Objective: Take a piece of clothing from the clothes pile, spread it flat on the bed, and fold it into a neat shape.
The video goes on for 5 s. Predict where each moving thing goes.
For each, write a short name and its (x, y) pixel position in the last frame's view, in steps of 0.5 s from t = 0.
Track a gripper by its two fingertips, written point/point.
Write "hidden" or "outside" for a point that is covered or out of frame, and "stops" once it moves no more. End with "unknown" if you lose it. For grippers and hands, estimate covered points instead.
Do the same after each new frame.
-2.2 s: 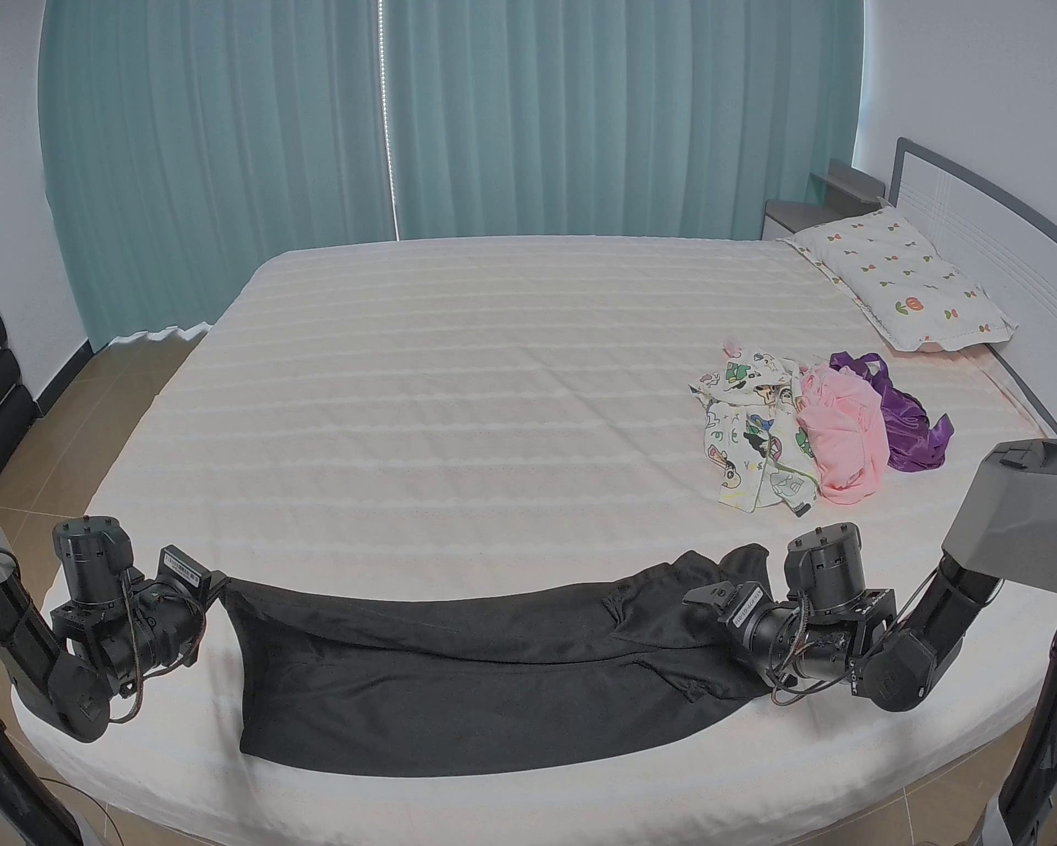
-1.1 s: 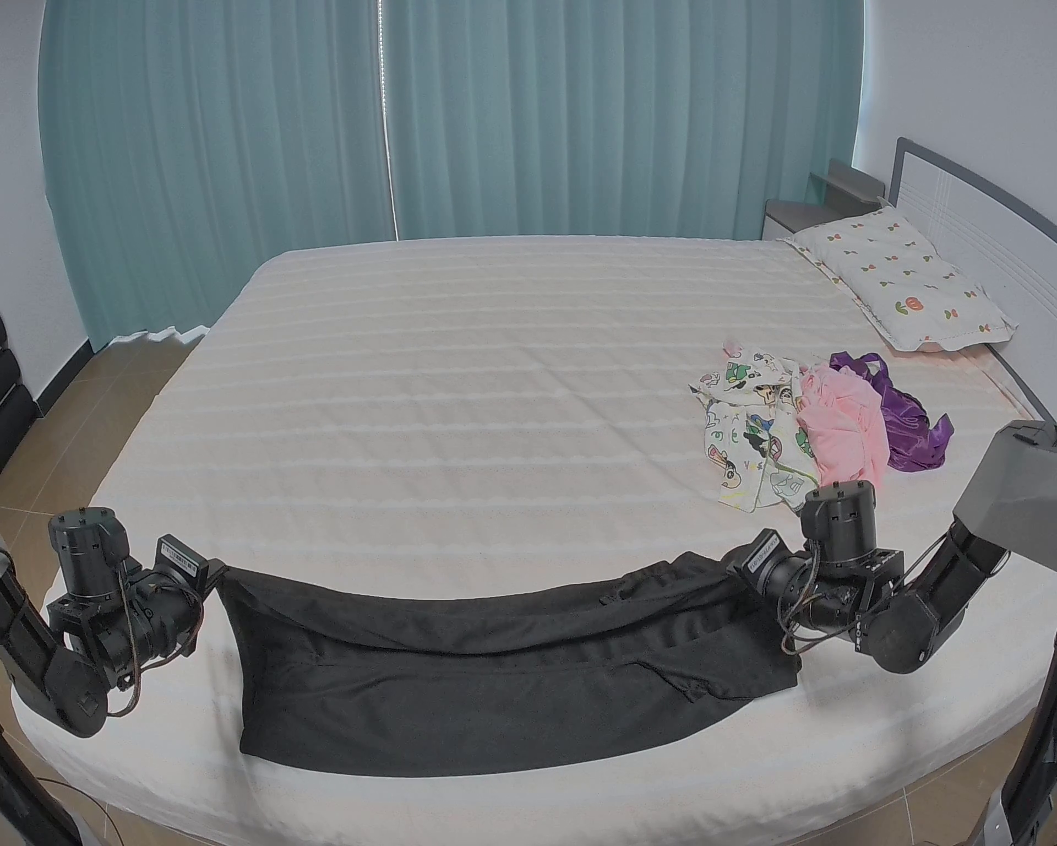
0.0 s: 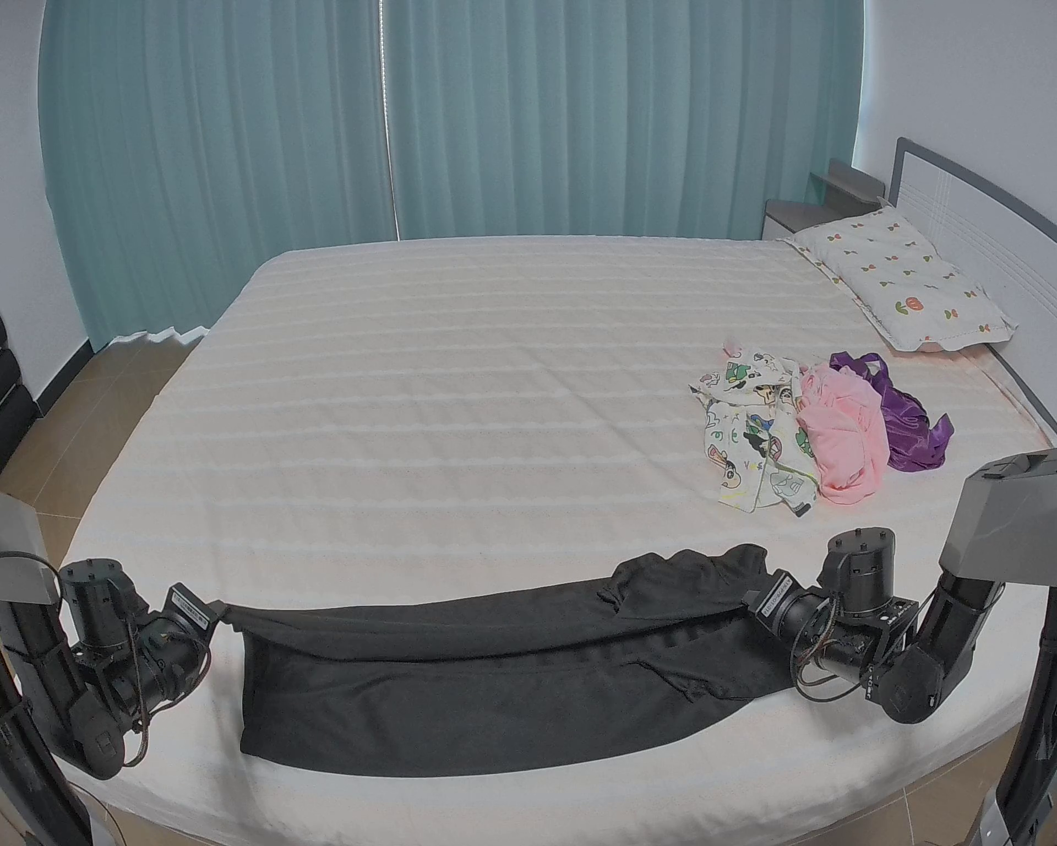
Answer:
robot's left gripper: (222, 608)/(223, 604) (238, 657)/(240, 653) (234, 690)/(255, 650) (215, 678)/(235, 611) (191, 663)/(200, 591) (197, 674)/(208, 602) (201, 675)/(211, 603) (201, 675)/(211, 603) (197, 673)/(214, 606) (219, 695)/(254, 645) (250, 686)/(253, 683)
robot's right gripper: (749, 593)/(752, 595) (753, 618)/(755, 621) (736, 603)/(776, 639) (766, 540)/(808, 587) (707, 553)/(760, 584) (695, 573)/(752, 589) (737, 603)/(740, 604) (761, 616)/(764, 617) (744, 586)/(796, 610) (800, 582)/(839, 630) (809, 594)/(842, 644)

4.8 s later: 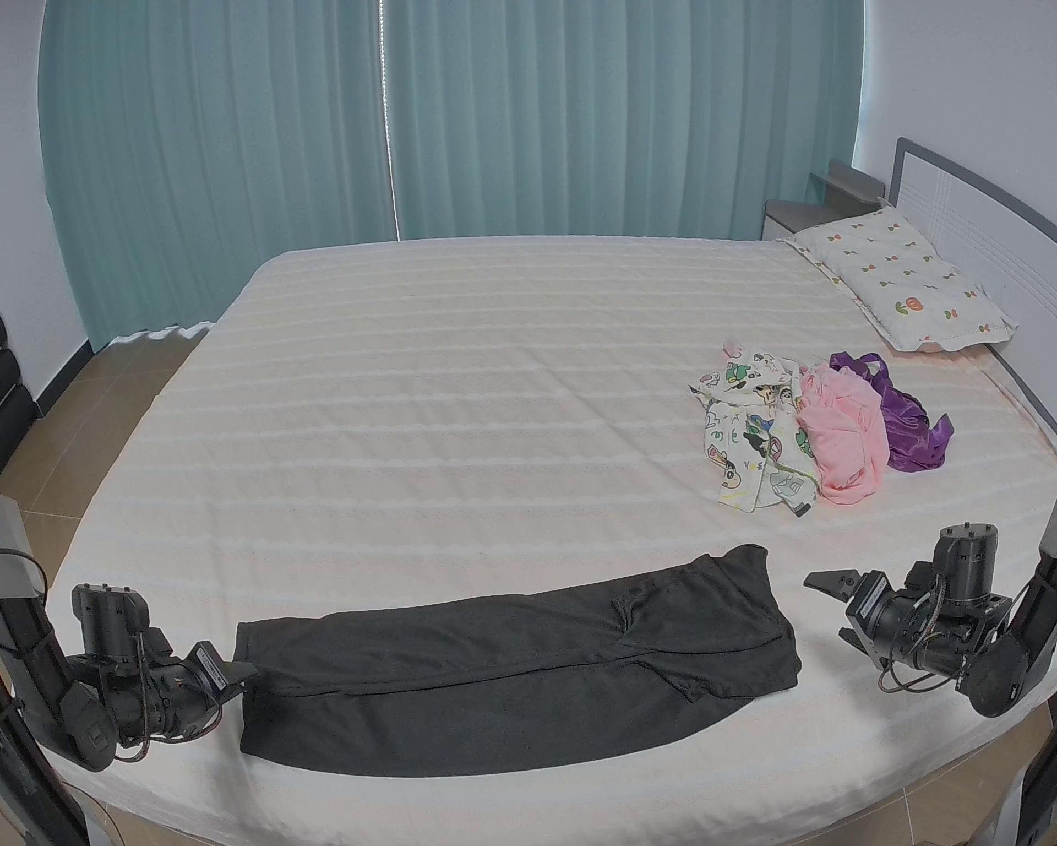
robot's left gripper: (241, 686)/(256, 669) (247, 700)/(250, 697) (217, 687)/(254, 641) (250, 668)/(254, 663) (239, 685)/(242, 682) (239, 700)/(250, 688) (208, 665)/(241, 617) (220, 675)/(271, 665) (225, 684)/(273, 669) (204, 664)/(251, 672) (221, 684)/(269, 692)
robot's right gripper: (810, 576)/(843, 627) (802, 611)/(837, 659) (801, 614)/(836, 660) (801, 618)/(836, 665) (800, 622)/(835, 668) (799, 624)/(834, 670) (798, 627)/(833, 672) (797, 633)/(834, 678) (796, 639)/(833, 683) stops

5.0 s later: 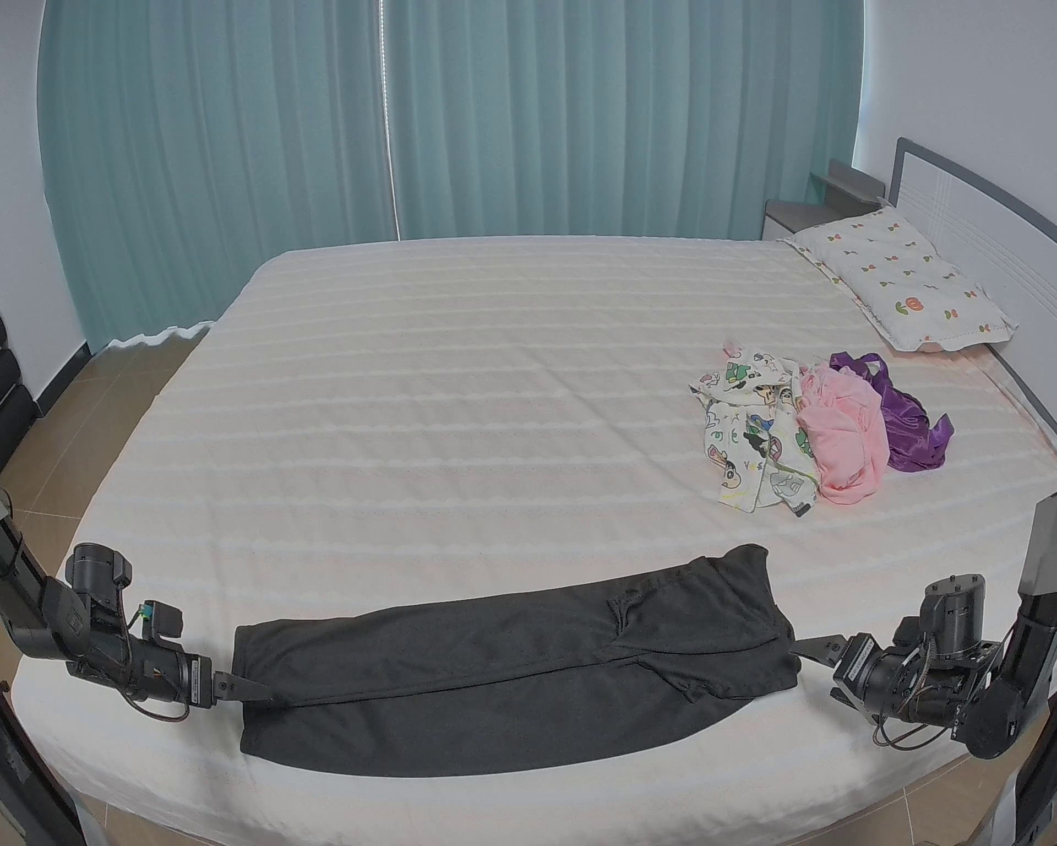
black trousers: (520, 672) (520, 672) (520, 672) (520, 672) (516, 672) (505, 672) (494, 672) (492, 672) (482, 669) (443, 666) (415, 664)
robot's left gripper: (221, 684)/(269, 692) (230, 687)/(280, 695) (247, 690)/(298, 697) (255, 695)/(296, 699) (264, 693)/(268, 693) (220, 665)/(224, 664) (205, 655)/(209, 652) (265, 649)/(270, 646) (331, 640)/(338, 637) (387, 618)/(394, 614) (448, 593)/(456, 589)

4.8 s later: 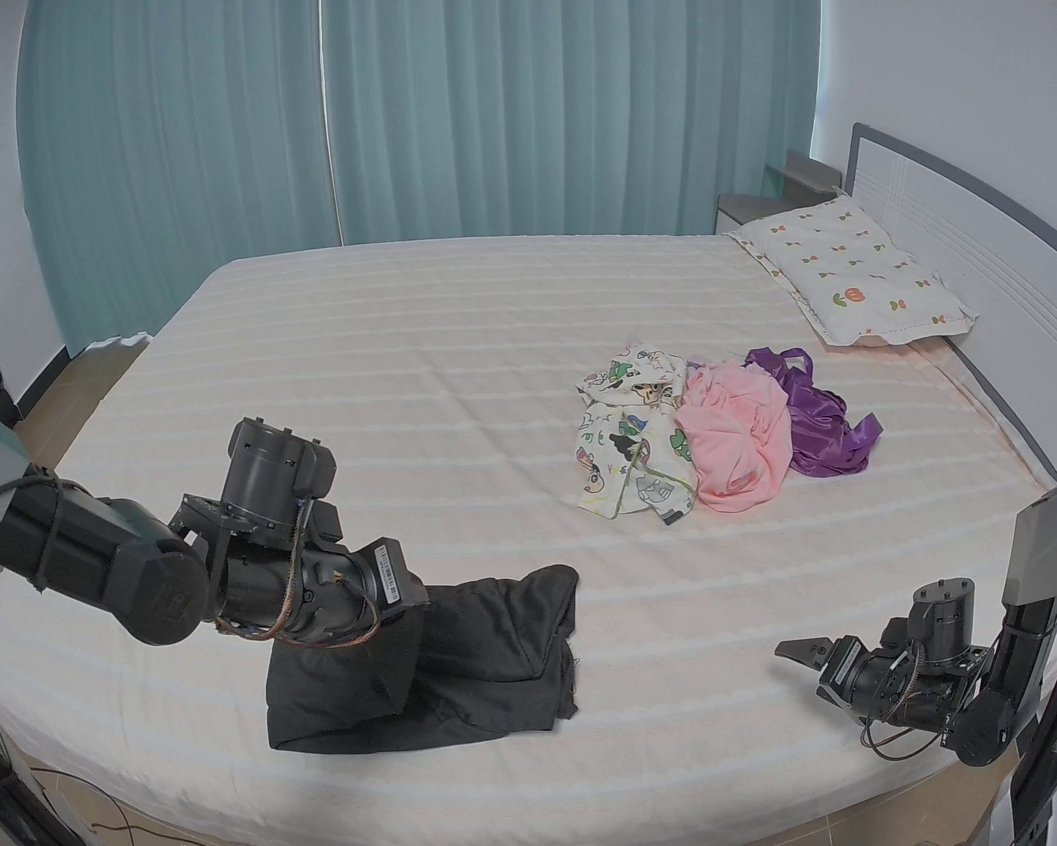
black trousers: (416, 664) (415, 664) (413, 664) (415, 665) (416, 666) (416, 665) (414, 663) (436, 666) (513, 669) (576, 675) (581, 678)
robot's left gripper: (418, 602)/(425, 598) (474, 586)/(482, 582) (467, 605)/(550, 568) (397, 593)/(471, 541) (350, 648)/(422, 605) (332, 698)/(403, 673) (332, 713)/(395, 680) (313, 711)/(372, 672) (308, 709)/(360, 665) (311, 715)/(365, 670) (315, 714)/(368, 671)
robot's right gripper: (781, 645)/(820, 687) (777, 649)/(817, 690) (777, 650)/(817, 690) (777, 650)/(817, 690) (776, 651)/(815, 692) (772, 652)/(811, 694) (765, 656)/(805, 698) (753, 645)/(793, 685) (685, 642)/(731, 675) (704, 624)/(745, 666) (731, 650)/(733, 653)

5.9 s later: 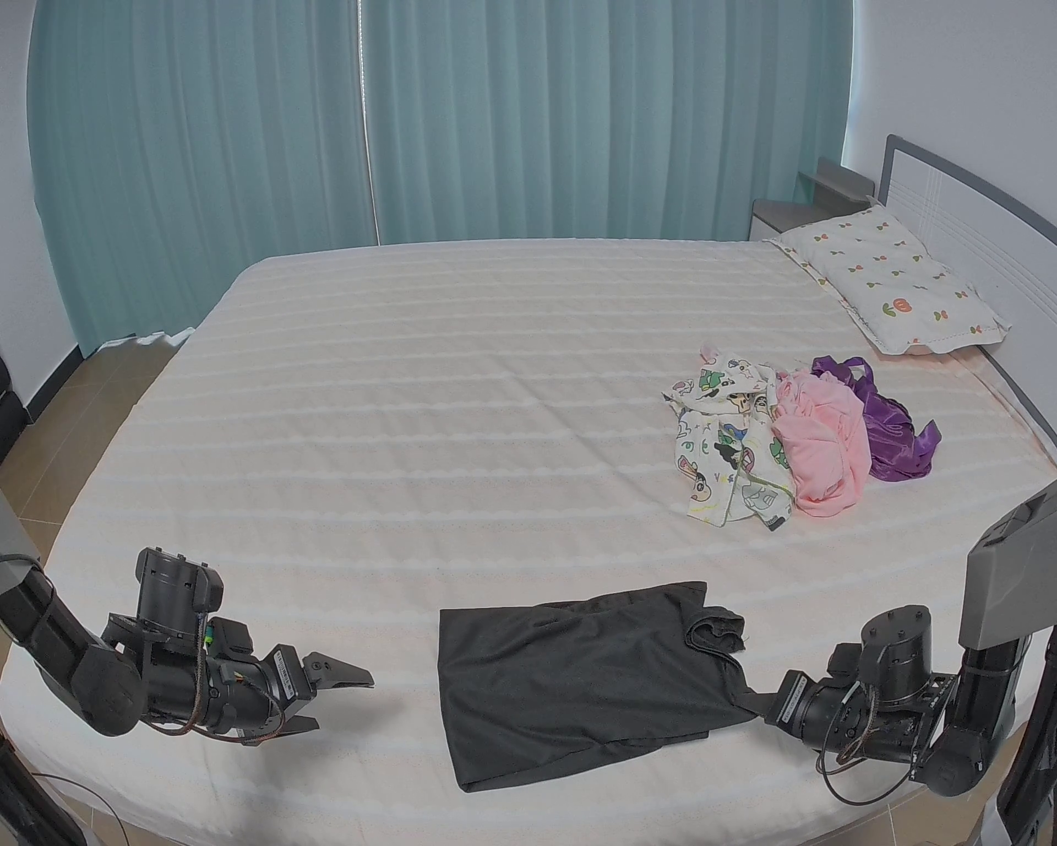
black trousers: (585, 682) (585, 682) (585, 682) (585, 682) (586, 682) (589, 681) (592, 679) (593, 679) (592, 674) (591, 663) (590, 652)
robot's left gripper: (318, 723)/(372, 681) (321, 726)/(374, 683) (322, 729)/(376, 687) (323, 732)/(377, 690) (323, 734)/(378, 692) (324, 735)/(379, 693) (328, 739)/(384, 699) stops
robot's right gripper: (741, 697)/(745, 700) (727, 641)/(771, 675) (690, 608)/(748, 631) (663, 595)/(731, 601) (698, 596)/(707, 596) (710, 575)/(713, 577) (707, 556)/(748, 593) (715, 630)/(764, 662) (708, 665)/(757, 696) (709, 677)/(757, 710) (707, 641)/(747, 684)

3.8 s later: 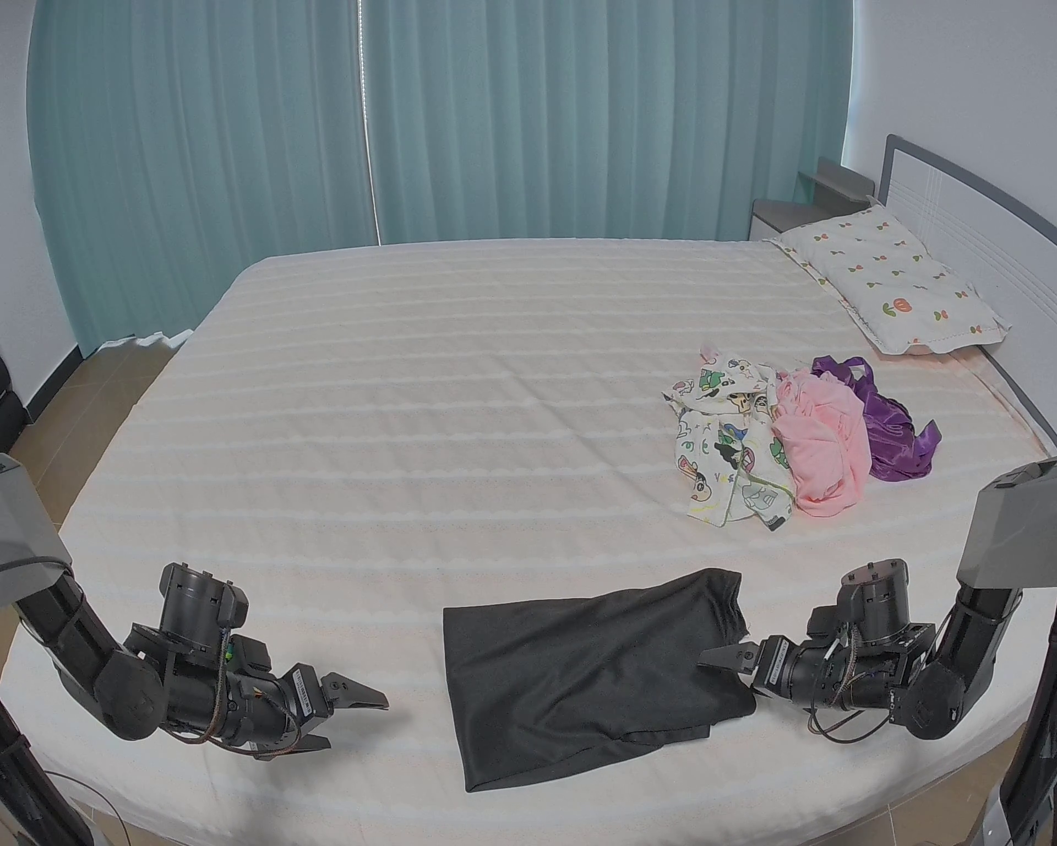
black trousers: (593, 679) (592, 668) (590, 657) stops
robot's right gripper: (705, 654)/(754, 683) (709, 676)/(758, 708) (708, 665)/(753, 702) (719, 656)/(743, 681) (747, 683)/(749, 685) (761, 679)/(763, 681) (757, 694)/(778, 701) (745, 649)/(787, 676) (708, 618)/(755, 638) (662, 624)/(714, 627) (632, 639)/(664, 636)

